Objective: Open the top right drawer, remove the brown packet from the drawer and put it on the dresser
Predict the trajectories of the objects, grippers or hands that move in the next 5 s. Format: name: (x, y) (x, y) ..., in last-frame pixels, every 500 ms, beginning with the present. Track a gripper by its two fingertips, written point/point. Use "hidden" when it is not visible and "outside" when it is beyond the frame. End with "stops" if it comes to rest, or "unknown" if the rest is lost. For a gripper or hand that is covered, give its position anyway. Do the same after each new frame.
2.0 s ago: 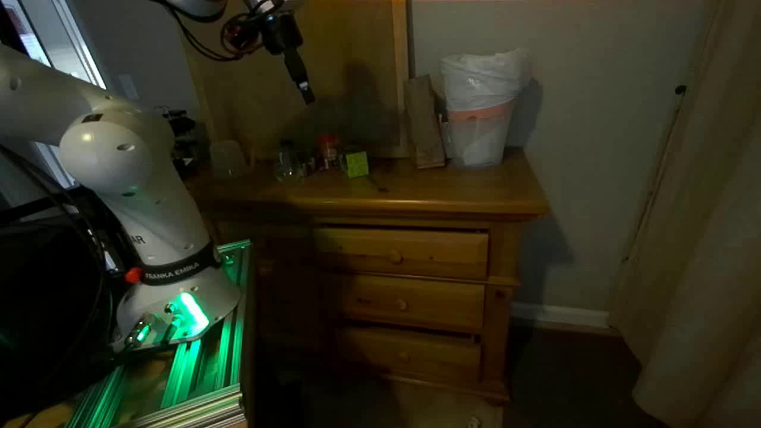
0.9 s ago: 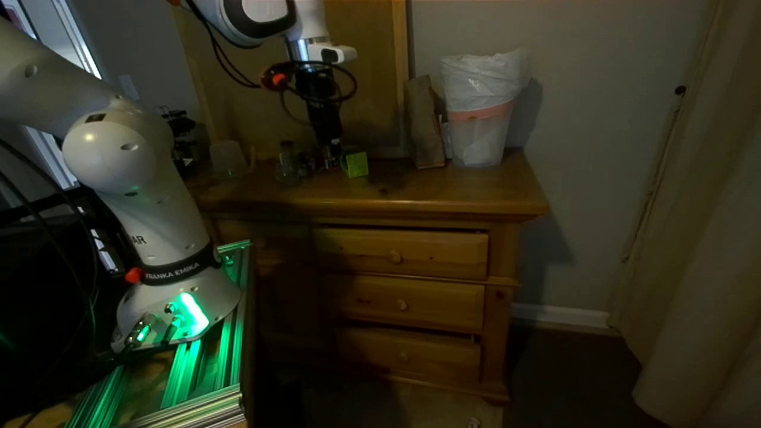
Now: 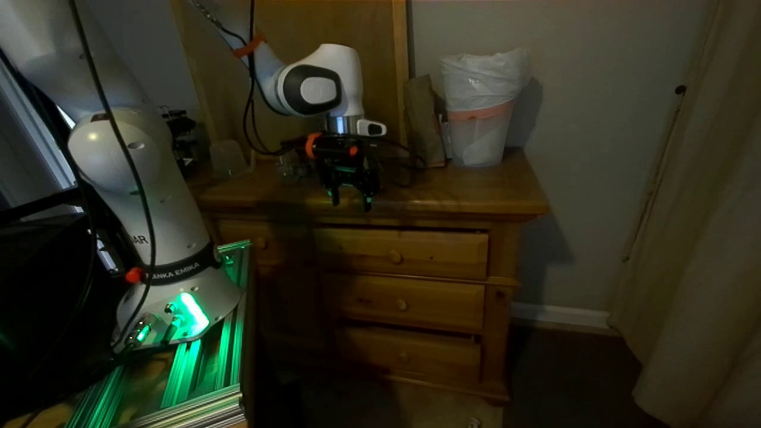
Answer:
gripper: (368, 210)/(339, 205) (369, 212)/(340, 207) (392, 213)/(362, 211) (391, 203)/(360, 198) (384, 232)/(353, 224) (389, 248)/(360, 238) (391, 250)/(363, 239) (394, 260)/(368, 246) (391, 256)/(367, 241) (401, 258)/(376, 243) (399, 262)/(382, 251)

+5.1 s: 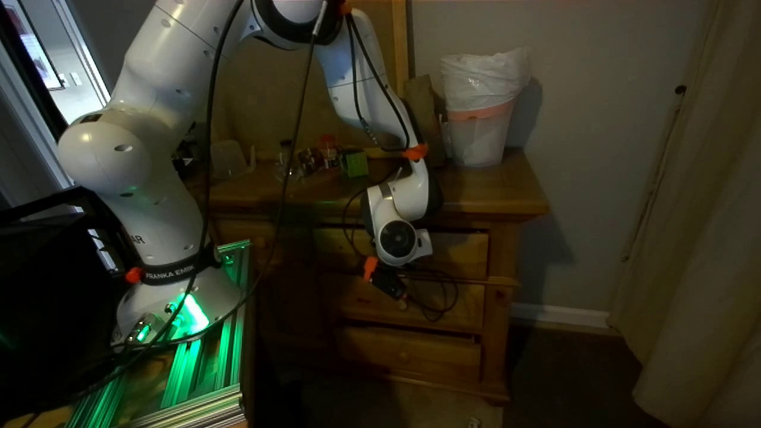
gripper: (400, 262)/(382, 251) (403, 263)/(381, 249) (399, 261)/(387, 254) (399, 265)/(386, 257) (395, 276)/(382, 268) (398, 285)/(385, 276) (421, 307)/(399, 293) (422, 289)/(391, 273) (414, 276)/(384, 263) (410, 277)/(381, 265) (409, 279)/(380, 268)

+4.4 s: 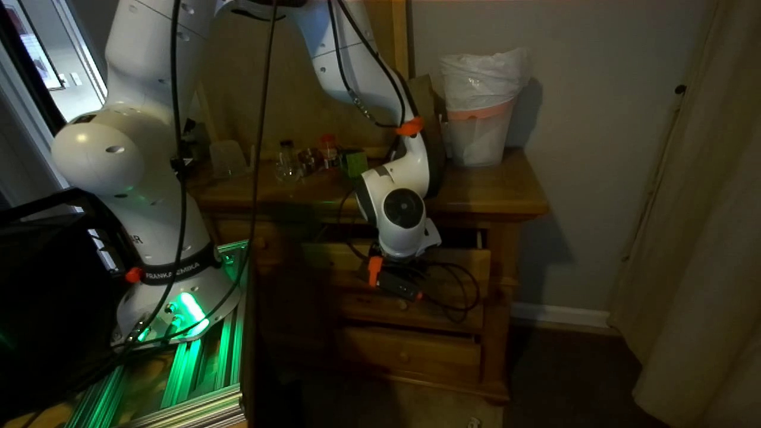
gripper: (410, 277)/(381, 264) (409, 279)/(380, 268) (400, 280)/(380, 273) (395, 279)/(380, 274) (395, 280)/(380, 274) (394, 283)/(379, 277) (392, 291)/(376, 284) (390, 301)/(373, 293) (415, 305)/(381, 295) (424, 283)/(390, 281) (425, 280)/(390, 282)

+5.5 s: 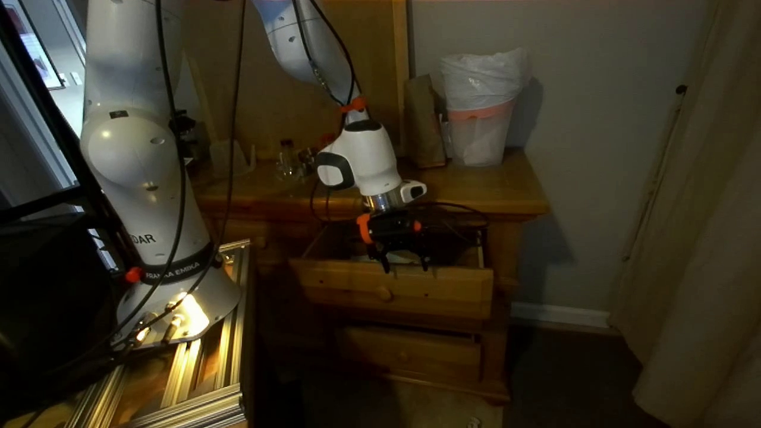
gripper: (425, 268)/(390, 270) (424, 256)/(390, 259) (412, 244)/(380, 247) (420, 242)/(388, 245) (426, 260)/(395, 262) (426, 274)/(396, 275) (422, 281)/(402, 281) (416, 282)/(412, 282) (417, 277)/(417, 277) (423, 261)/(423, 261) (422, 253)/(422, 253)

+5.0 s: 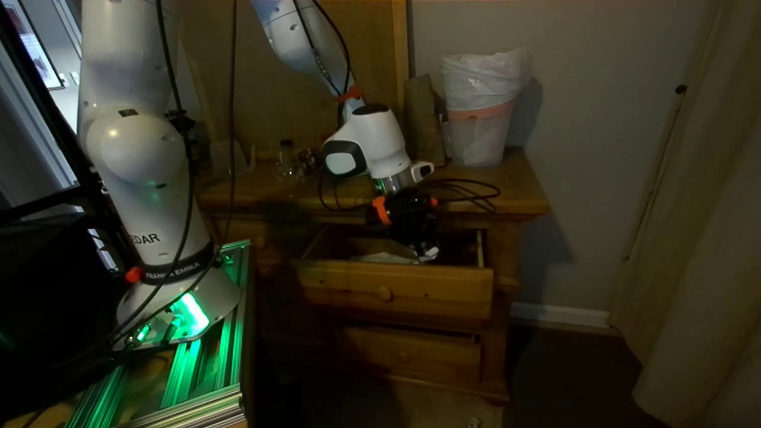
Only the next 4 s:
small brown packet: (427, 251) (431, 233) (432, 197) (429, 174) (428, 171) (431, 180) stops
gripper: (422, 253)/(422, 253) (428, 235)/(427, 235) (430, 201)/(429, 202) (423, 172)/(423, 173) (423, 175)/(423, 175) (431, 182)/(419, 184) (437, 178)/(408, 185) (426, 165)/(392, 172) (421, 146)/(386, 151)

